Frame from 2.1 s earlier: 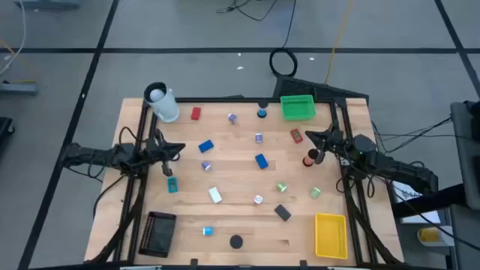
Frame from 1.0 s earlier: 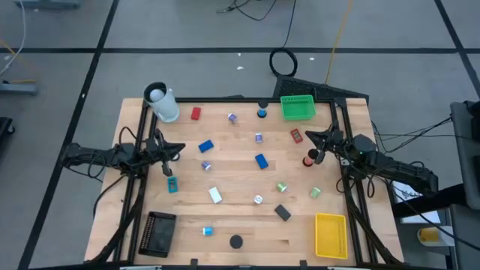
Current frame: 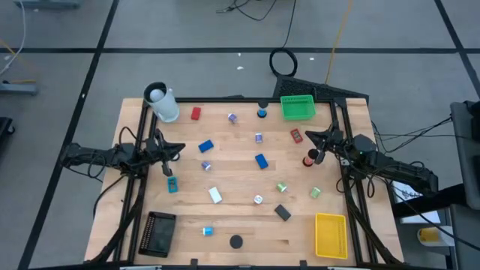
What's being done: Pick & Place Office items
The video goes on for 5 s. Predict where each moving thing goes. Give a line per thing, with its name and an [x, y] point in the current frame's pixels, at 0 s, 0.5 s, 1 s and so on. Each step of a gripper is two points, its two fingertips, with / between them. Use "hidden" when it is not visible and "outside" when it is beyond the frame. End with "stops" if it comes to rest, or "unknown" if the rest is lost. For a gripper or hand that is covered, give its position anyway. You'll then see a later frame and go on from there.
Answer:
robot's right gripper: [303, 136]/[303, 136] [303, 135]/[303, 135] [308, 128]/[308, 128] [299, 128]/[299, 128] [297, 133]/[302, 130] [292, 129]/[301, 124] [290, 129]/[300, 123] [291, 138]/[301, 131] stops

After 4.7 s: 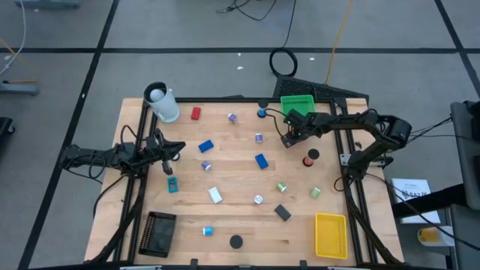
red rectangular eraser: [296, 136] hidden hidden hidden hidden [265, 144] [247, 152] [232, 157] [228, 159] [226, 158] [223, 154]
robot's left gripper: [185, 143]/[186, 144] [185, 143]/[186, 144] [185, 143]/[186, 144] [185, 143]/[186, 144] [185, 143]/[186, 144] [185, 143]/[186, 144] [190, 152]/[190, 154] [209, 155]/[210, 162] [221, 154]/[225, 165] [226, 156]/[227, 161] [223, 154]/[223, 156]
robot's right gripper: [289, 138]/[298, 133] [292, 138]/[298, 134] [289, 137]/[294, 134] [290, 122]/[295, 118] [288, 114]/[293, 109] [263, 141]/[266, 134] [246, 155]/[248, 147] [228, 160]/[229, 153] [227, 162]/[228, 154] [225, 162]/[226, 154] [228, 159]/[232, 147]

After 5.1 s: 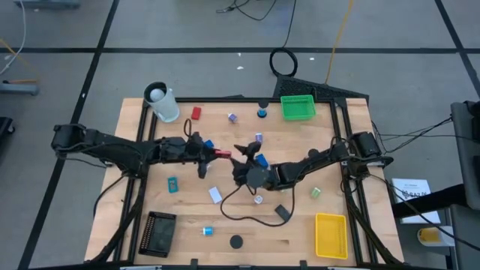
red rectangular eraser: [222, 154] [197, 170] [178, 191] [167, 217] [159, 237] [160, 235] [160, 232] stops
robot's left gripper: [220, 152]/[221, 155] [198, 164]/[198, 167] [172, 197]/[172, 200] [157, 228]/[155, 231] [158, 232]/[156, 237] [157, 231]/[155, 237] [161, 222]/[160, 225] [208, 187]/[208, 187] [217, 146]/[217, 147] stops
robot's right gripper: [231, 156]/[236, 144] [246, 145]/[250, 139] [252, 141]/[253, 141] [253, 141]/[253, 141] [253, 141]/[253, 141] [253, 141]/[253, 141] [253, 141]/[253, 141] [253, 141]/[253, 141] [256, 128]/[257, 128] [265, 123]/[265, 123] [263, 127]/[264, 126]

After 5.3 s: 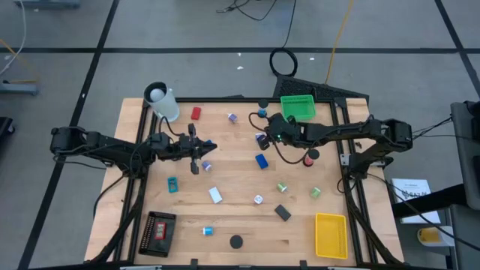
purple thread spool: [259, 138] [259, 138] hidden hidden hidden hidden hidden hidden hidden hidden [283, 151]
robot's right gripper: [264, 128]/[265, 127] [260, 127]/[266, 124] [256, 133]/[264, 128] [255, 131]/[265, 126] [251, 136]/[260, 131] [254, 135]/[261, 131] [261, 145]/[268, 137] [261, 144]/[266, 137] [261, 142]/[264, 137] [261, 141]/[264, 137] [268, 141]/[271, 137]

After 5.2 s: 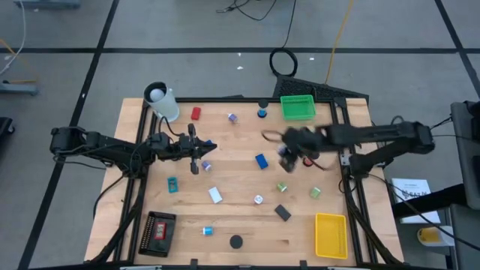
purple thread spool: [283, 151] hidden hidden hidden hidden hidden [329, 229] stops
robot's right gripper: [281, 156]/[285, 151] [313, 202]/[316, 196] [327, 221]/[331, 216] [326, 221]/[330, 215] [324, 220]/[328, 213] [324, 215]/[329, 205] [316, 202]/[319, 191] [305, 163]/[306, 162] [277, 139]/[278, 137] [262, 108]/[267, 103] [260, 100]/[270, 93]

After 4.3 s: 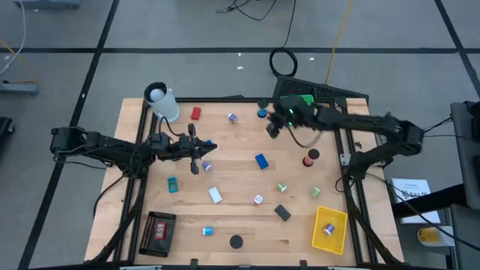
blue stamp with black knob: [263, 109] [263, 109] hidden hidden hidden hidden hidden hidden hidden hidden [305, 103]
robot's right gripper: [266, 116]/[269, 114] [259, 99]/[267, 93] [257, 102]/[267, 94] [257, 107]/[266, 100] [257, 105]/[264, 100] [261, 100]/[268, 95] [292, 86]/[300, 83] [301, 95]/[309, 93] [299, 96]/[308, 93] [304, 87]/[313, 83] [288, 113]/[288, 113]

